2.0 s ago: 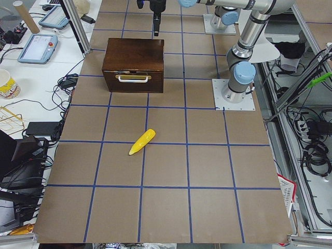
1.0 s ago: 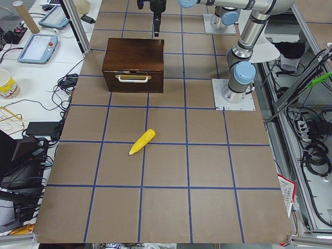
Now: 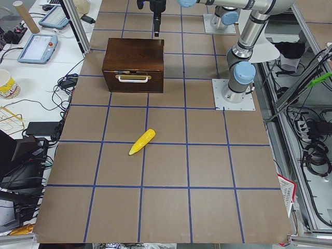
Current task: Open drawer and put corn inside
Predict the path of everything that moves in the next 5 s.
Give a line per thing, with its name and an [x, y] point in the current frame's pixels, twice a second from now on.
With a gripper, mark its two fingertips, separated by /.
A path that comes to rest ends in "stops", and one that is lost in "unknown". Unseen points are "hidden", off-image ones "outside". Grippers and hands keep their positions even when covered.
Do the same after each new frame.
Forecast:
robot's left gripper: [157, 37]/[157, 26] [156, 37]/[156, 26] [158, 42]/[159, 32] [151, 56]/[152, 45] [144, 75]/[145, 62] [137, 88]/[139, 75] [133, 90]/[135, 77] [133, 92]/[135, 79] stops

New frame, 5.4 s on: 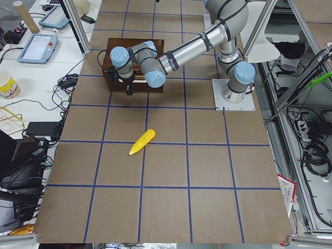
wooden drawer with white handle: [133, 77] [133, 78] [133, 78] [133, 79] [133, 80] [133, 81] [133, 82] [133, 83] stops
robot's left gripper: [132, 93]/[133, 80] [132, 94]/[133, 81] [132, 96]/[133, 82] [132, 96]/[133, 82] [133, 98]/[133, 85] [132, 101]/[132, 87] [132, 103]/[132, 89] [133, 105]/[132, 91] [133, 108]/[132, 93] stops

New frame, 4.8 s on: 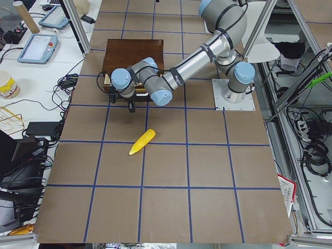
robot's left gripper: [134, 109]/[133, 95] [134, 110]/[133, 96] [134, 111]/[133, 96] [134, 110]/[133, 96] [134, 111]/[133, 96] [134, 111]/[133, 96] [134, 112]/[133, 97] [134, 112]/[133, 97] [132, 111]/[131, 97] [136, 123]/[135, 108] [137, 134]/[137, 119]

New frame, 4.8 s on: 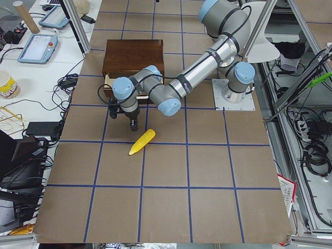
yellow corn cob: [143, 142] [143, 142] [143, 142] [143, 141] [144, 141] [142, 137] [141, 134] [139, 126] [133, 102] [129, 84] [130, 81]
robot's left gripper: [137, 129]/[137, 115] [140, 139]/[140, 124] [142, 144]/[143, 130] [143, 146]/[143, 132] [142, 146]/[143, 134] [141, 144]/[142, 139] [141, 144]/[141, 140] [137, 130]/[137, 126] [129, 102]/[131, 99] [127, 83]/[129, 80] [127, 79]/[128, 75]

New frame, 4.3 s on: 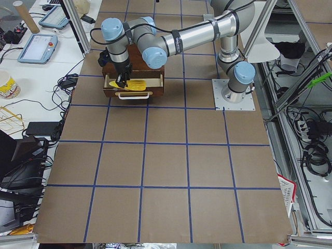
yellow corn cob: [129, 85] [130, 82] [130, 78] [130, 76] [130, 79] [129, 82] stops
robot's left gripper: [127, 87]/[129, 83] [127, 80]/[129, 77] [128, 78]/[129, 75] [128, 80]/[131, 72] [126, 80]/[131, 68] [128, 73]/[133, 61] [133, 60]/[138, 49] [143, 40]/[147, 30] [152, 31]/[156, 22] stops

